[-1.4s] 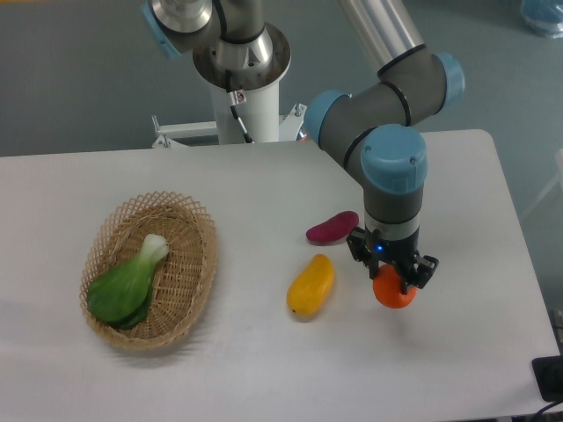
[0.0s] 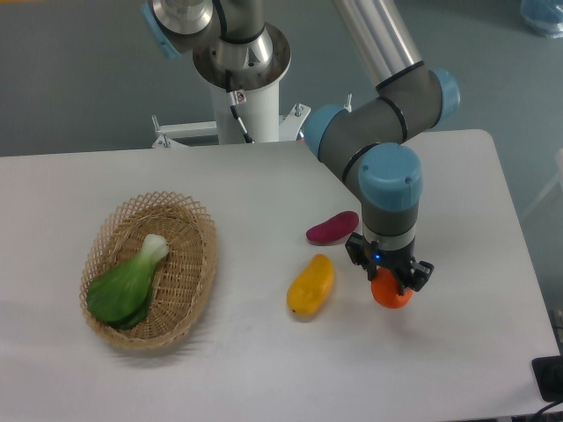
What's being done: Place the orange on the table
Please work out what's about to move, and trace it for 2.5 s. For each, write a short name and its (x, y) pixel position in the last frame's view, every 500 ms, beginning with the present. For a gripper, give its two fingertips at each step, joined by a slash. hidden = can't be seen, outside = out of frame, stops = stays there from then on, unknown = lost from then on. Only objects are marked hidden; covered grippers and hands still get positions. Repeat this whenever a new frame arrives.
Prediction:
orange: (391, 288) (393, 288) (374, 278) (369, 276) stops
gripper: (400, 290)/(373, 278) (401, 290)/(374, 279) (414, 288)/(369, 269) (425, 285)/(376, 267) (462, 280)/(410, 264) (471, 273)/(421, 249)

